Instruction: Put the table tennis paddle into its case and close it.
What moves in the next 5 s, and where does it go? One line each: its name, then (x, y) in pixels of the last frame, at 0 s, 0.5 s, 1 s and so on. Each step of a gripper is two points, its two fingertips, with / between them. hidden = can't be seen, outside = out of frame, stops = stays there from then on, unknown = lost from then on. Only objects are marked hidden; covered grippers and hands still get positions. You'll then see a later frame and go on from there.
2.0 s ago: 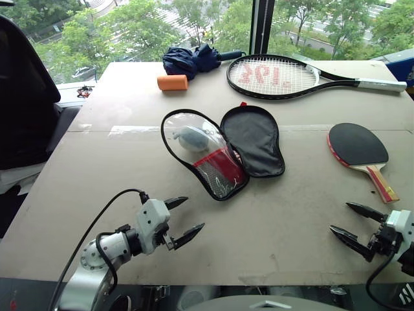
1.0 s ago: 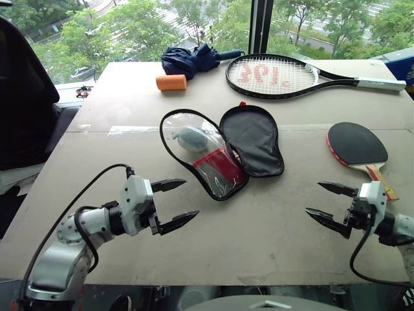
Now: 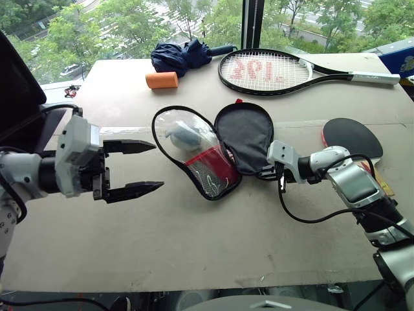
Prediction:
table tennis paddle: (356, 148) (357, 148) (357, 148) (356, 148) (355, 148) (326, 148) (249, 146) (249, 154) (250, 160) (250, 160) (256, 160)
red and black paddle case: (216, 147) (226, 167) (232, 180) (230, 180) (227, 181) (224, 181) (223, 181) (220, 181) (221, 181) (222, 181) (228, 181)
blue-grey plush keychain: (184, 137) (190, 141) (193, 144) (190, 145) (186, 147) (182, 148) (180, 148) (179, 148) (179, 148) (181, 148) (188, 147)
left gripper: (157, 146)/(164, 183) (165, 149)/(170, 187) (174, 150)/(177, 188) (176, 144)/(178, 183) (179, 139)/(179, 179) (176, 135)/(175, 174) (164, 131)/(166, 168) (164, 130)/(166, 167) (164, 129)/(166, 166) (152, 178)/(155, 209) (167, 200)/(175, 228)
right gripper: (260, 170)/(256, 176) (272, 193)/(269, 198) (288, 202)/(285, 214) (316, 190)/(314, 200) (345, 177)/(342, 185) (340, 169)/(337, 176) (265, 169)/(261, 176) (263, 175)/(260, 182) (267, 163)/(254, 182) (298, 163)/(282, 183) (337, 174)/(325, 204)

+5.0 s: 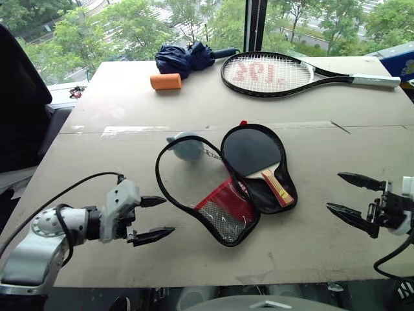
table tennis paddle: (256, 160) (260, 160) (255, 161) (259, 161) (254, 160) (258, 167) (264, 178) stops
red and black paddle case: (228, 181) (256, 167) (257, 167) (261, 167) (256, 166) (259, 174) (263, 186) stops
blue-grey plush keychain: (188, 147) (192, 147) (186, 147) (189, 146) (184, 146) (189, 149) (196, 152) (193, 153) (195, 152) (197, 151) (209, 131)
left gripper: (167, 200)/(175, 228) (230, 140)/(239, 170) (240, 108)/(254, 134) (198, 137)/(201, 174) (189, 134)/(195, 172) (193, 134)/(198, 172) (199, 135)/(201, 174) (184, 137)/(189, 169) (179, 136)/(186, 162) (192, 139)/(195, 159) (204, 129)/(207, 136)
right gripper: (337, 174)/(325, 204) (347, 170)/(333, 200) (352, 163)/(335, 190) (296, 149)/(280, 168) (276, 164)/(272, 169) (279, 178)/(276, 181) (283, 194)/(281, 197) (316, 188)/(302, 199) (271, 165)/(256, 187) stops

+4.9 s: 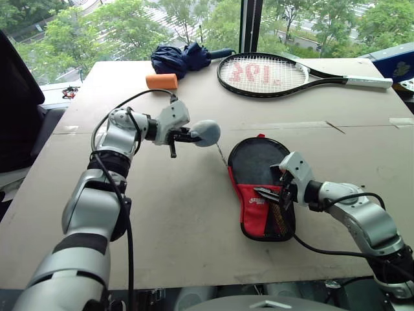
table tennis paddle: (262, 178) (262, 178) (263, 178) (264, 178) (263, 178) (262, 178) (264, 179) (267, 181) (268, 181) (268, 181) (272, 182)
red and black paddle case: (263, 187) (263, 187) (264, 187) (265, 187) (263, 187) (263, 187) (264, 188) (267, 189) (268, 190) (268, 190) (271, 190)
blue-grey plush keychain: (204, 133) (230, 122) (266, 113) (301, 108) (306, 130) (305, 141) (304, 138) (307, 138) (307, 139) (311, 147) (325, 184)
left gripper: (198, 132)/(201, 139) (227, 117)/(230, 124) (264, 109)/(268, 115) (299, 104)/(303, 111) (310, 113)/(320, 128) (327, 104)/(341, 128) (321, 107)/(333, 131) (296, 138)/(304, 158) (287, 150)/(294, 169) (291, 153)/(296, 172) (293, 155)/(298, 174)
right gripper: (270, 167)/(254, 189) (268, 168)/(253, 190) (269, 168)/(254, 190) (270, 168)/(254, 190) (268, 168)/(252, 190) (267, 168)/(251, 190) (279, 154)/(261, 174) (299, 130)/(278, 146) (303, 127)/(292, 135) (308, 139)/(305, 142) (324, 174)/(319, 177)

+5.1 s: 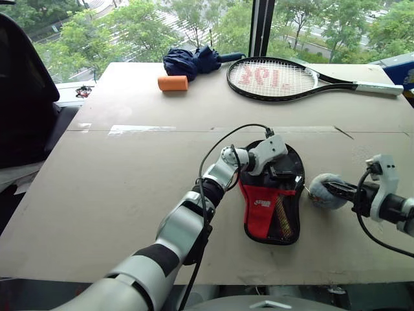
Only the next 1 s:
blue-grey plush keychain: (328, 191) (328, 244) (329, 240)
right gripper: (327, 181)/(322, 184) (325, 234)/(320, 240) (330, 223)/(320, 236)

